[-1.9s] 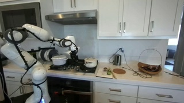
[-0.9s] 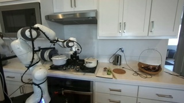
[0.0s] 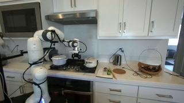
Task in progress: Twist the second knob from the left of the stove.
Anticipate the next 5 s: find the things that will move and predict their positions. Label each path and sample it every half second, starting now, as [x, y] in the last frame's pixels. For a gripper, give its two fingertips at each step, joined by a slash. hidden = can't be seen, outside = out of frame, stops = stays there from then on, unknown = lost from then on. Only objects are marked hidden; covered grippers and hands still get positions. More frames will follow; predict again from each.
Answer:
gripper: [79, 61]/[74, 61] [76, 62]/[71, 61] [73, 62]/[68, 61] [71, 65]/[66, 64] [71, 65]/[66, 64] [72, 65]/[67, 65] [72, 66]/[67, 65] [71, 66]/[66, 65] [70, 66]/[67, 66] stops

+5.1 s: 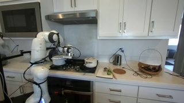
gripper: [70, 66]/[68, 66] [70, 66]/[69, 66] [70, 66]/[69, 66] [70, 66]/[69, 66] [70, 66]/[69, 66] [70, 66]/[69, 67] [70, 66]/[69, 67] [70, 66]/[69, 66] [70, 66]/[69, 66] [72, 68]/[69, 67] [75, 65]/[71, 65]

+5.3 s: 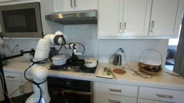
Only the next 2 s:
gripper: [76, 62]/[72, 63] [78, 59]/[73, 60] [78, 57]/[73, 58] stops

